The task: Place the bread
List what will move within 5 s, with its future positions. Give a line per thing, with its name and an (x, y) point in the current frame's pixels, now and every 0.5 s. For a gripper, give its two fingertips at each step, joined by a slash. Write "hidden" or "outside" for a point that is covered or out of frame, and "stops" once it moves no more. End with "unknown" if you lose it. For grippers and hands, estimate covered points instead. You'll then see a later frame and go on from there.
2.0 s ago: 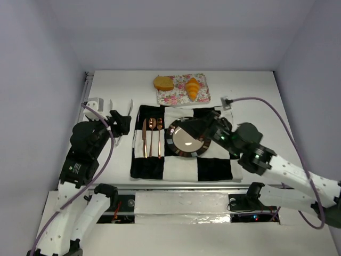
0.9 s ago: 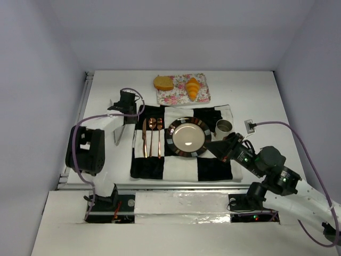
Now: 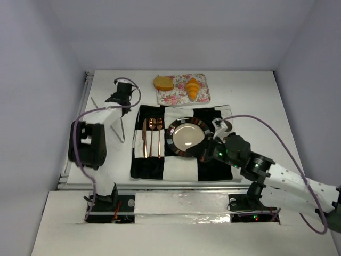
metal tongs: (113, 116) (136, 98) (148, 117) (150, 122) (150, 122) (153, 119) (164, 111) (179, 103) (195, 103) (198, 98) (198, 96)
robot's left gripper: (120, 109)/(121, 109) (142, 92)/(143, 92) (153, 112)/(153, 113) (153, 119)/(153, 120) (153, 119)/(153, 122) (155, 120)/(156, 127) (151, 118)/(155, 127) (127, 117)/(142, 121) (128, 128)/(143, 132) stops
robot's right gripper: (185, 150)/(185, 150) (154, 134)/(162, 132) (146, 139)/(150, 135) (142, 145)/(142, 142) (145, 142)/(147, 140) (149, 137)/(150, 137) (158, 126)/(160, 126) (175, 118)/(180, 119) (193, 115)/(199, 115) (198, 105)/(206, 105) (198, 104)/(206, 104)

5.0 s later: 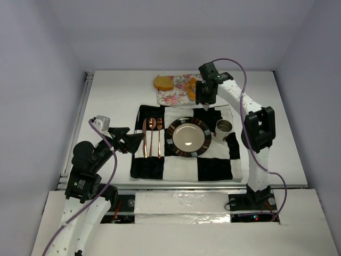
metal tongs: (198, 96) (201, 102) (197, 122) (196, 150) (189, 127) (184, 92) (182, 93) (181, 96) (191, 106) (207, 134) (214, 147)
orange croissant: (192, 89) (191, 92) (181, 109) (177, 138) stops
slice of bread: (164, 83) (164, 83) (164, 83) (164, 83) (164, 83) (164, 83) (164, 83) (164, 84) (171, 91) (185, 114) (192, 128)
robot's right gripper: (198, 104)/(206, 104) (201, 105)/(205, 105) (197, 141)/(200, 141) (195, 162)/(200, 161) (190, 142)/(198, 142) (181, 102)/(187, 103) (178, 102)/(183, 103) (177, 105)/(179, 106) (190, 110)/(192, 111) (206, 152)/(208, 152) (211, 159)/(213, 160)

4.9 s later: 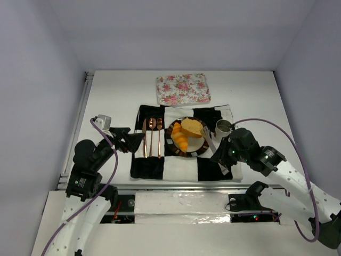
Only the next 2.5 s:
metal tongs: (215, 149) (213, 139) (223, 121) (249, 105) stops
robot's right gripper: (211, 159)/(213, 160) (208, 159)/(215, 160) (210, 122)/(214, 123) (243, 113)/(247, 114) (241, 113)/(253, 114) (243, 94)/(258, 102)

